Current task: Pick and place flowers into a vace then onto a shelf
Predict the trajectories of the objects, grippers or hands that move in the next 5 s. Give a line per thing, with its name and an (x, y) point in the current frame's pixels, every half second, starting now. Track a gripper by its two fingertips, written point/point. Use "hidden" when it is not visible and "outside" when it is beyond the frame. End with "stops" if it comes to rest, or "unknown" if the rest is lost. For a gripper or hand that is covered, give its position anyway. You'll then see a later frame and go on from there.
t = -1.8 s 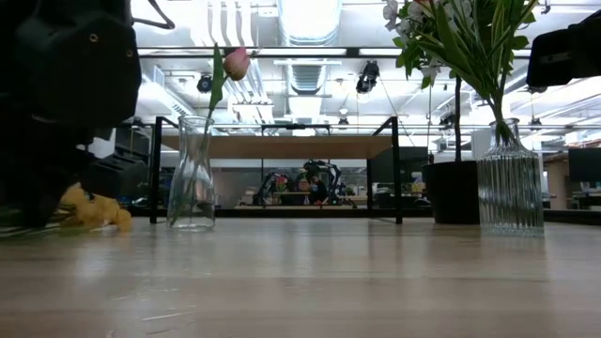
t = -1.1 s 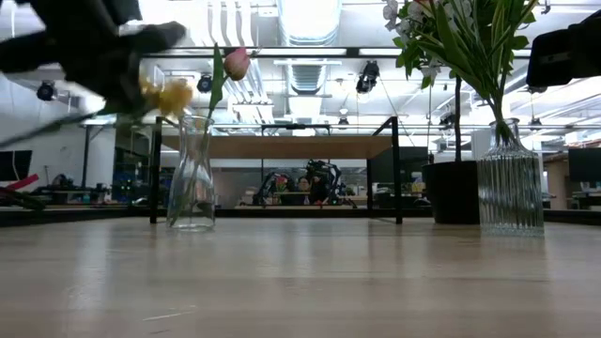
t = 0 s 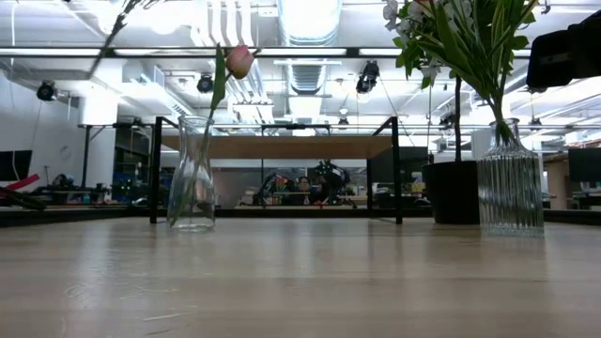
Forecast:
yellow flower bunch: (150, 2) (171, 4) (163, 1) hidden hidden (196, 0) (209, 11) (214, 41) (212, 65) (210, 77) (207, 89)
robot's left gripper: outside outside outside outside outside outside outside (221, 7)/(221, 7) (220, 34)/(220, 34) (219, 38)/(222, 32) (216, 47)/(222, 27)

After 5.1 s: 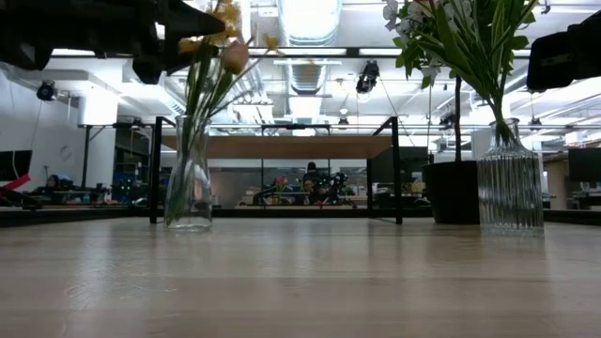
robot's left gripper: (214, 48)/(221, 27) (204, 41)/(209, 20) (201, 26)/(206, 2) outside (183, 0)/outside (144, 32)/outside (88, 62)/(115, 23) outside/(39, 71) outside outside outside

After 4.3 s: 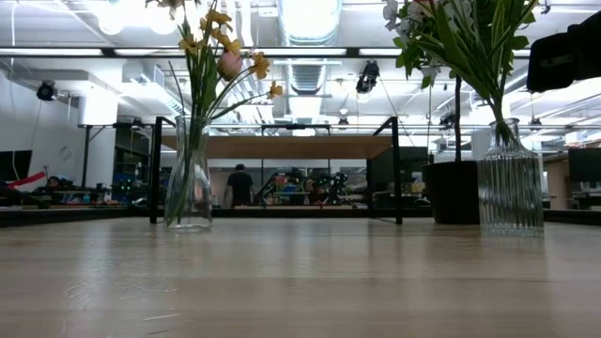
dark pink tulip: hidden hidden hidden hidden hidden (24, 169) (70, 57) (85, 3) hidden hidden (183, 2)
robot's left gripper: outside outside outside outside outside outside (75, 16)/(75, 16) (141, 12)/(141, 12) outside outside outside

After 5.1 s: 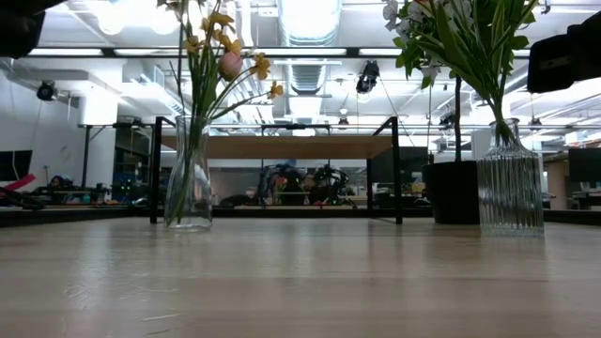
dark pink tulip: (183, 2) (203, 14) (208, 40) (204, 64) (200, 71) (195, 79) (192, 87) (192, 94) stops
robot's left gripper: outside outside (216, 8)/(216, 8) (205, 57)/(205, 57) (202, 75)/(206, 69) (200, 81)/(208, 66) (190, 77)/(192, 59) (181, 66)/(180, 45) (177, 54)/(174, 34) (141, 90)/(131, 55) (123, 149)/(117, 121)

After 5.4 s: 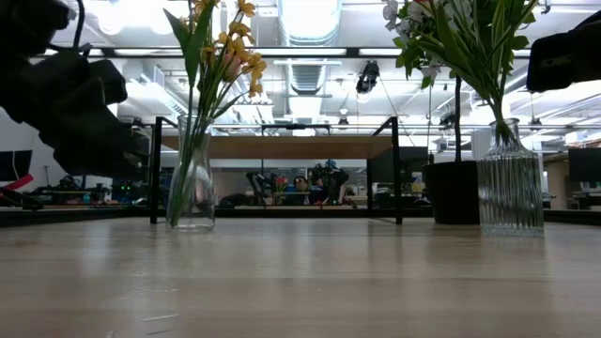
yellow flower bunch: (208, 102) (208, 102) (208, 102) (208, 102) (208, 103) (212, 92) (227, 59) (232, 54) (237, 49) (234, 55) (232, 56)
light pink tulip: (204, 130) (204, 130) (204, 130) (204, 130) (203, 130) (207, 118) (222, 85) (225, 78) (228, 72) (223, 78) (222, 79)
dark pink tulip: (192, 94) (192, 94) (192, 94) (192, 94) (191, 94) (197, 83) (217, 52) (230, 52) (242, 51) (238, 57) (236, 59)
smooth clear glass vase: (192, 174) (192, 174) (192, 174) (192, 174) (191, 174) (198, 163) (221, 130) (224, 112) (226, 97) (223, 104) (223, 105)
robot's left gripper: (141, 165)/(138, 138) (170, 132)/(165, 120) (184, 132)/(184, 124) (202, 140)/(209, 135) (202, 136)/(215, 133) (205, 136)/(212, 134) (236, 79)/(245, 72) (248, 43)/(260, 39) (223, 79)/(236, 79) (220, 83)/(233, 82) (213, 91)/(228, 90)

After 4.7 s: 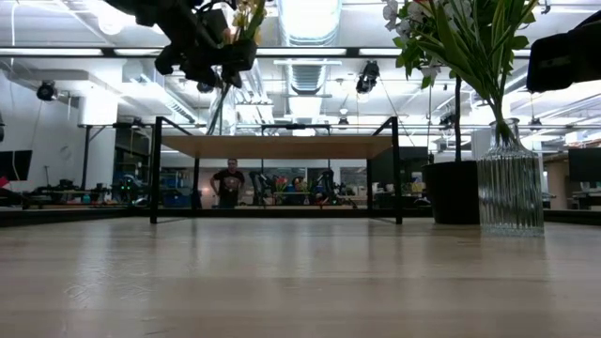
robot's left gripper: (217, 85)/(231, 84) (214, 94)/(230, 94) (205, 88)/(232, 90) (207, 70)/(224, 61) (194, 54)/(191, 46) (172, 62)/(172, 62) (173, 73)/(173, 73) (174, 77)/(174, 77) (174, 77)/(174, 77) (174, 82)/(174, 82) (174, 83)/(174, 83)
robot's right gripper: (588, 31)/(578, 34) (588, 31)/(578, 34) (589, 31)/(578, 34) (588, 26)/(577, 29) outside/(577, 3) (591, 28)/(546, 47) (561, 23)/(523, 50) (545, 76)/(524, 97) (537, 104)/(526, 121) (520, 135)/(514, 143) (492, 133)/(492, 138)

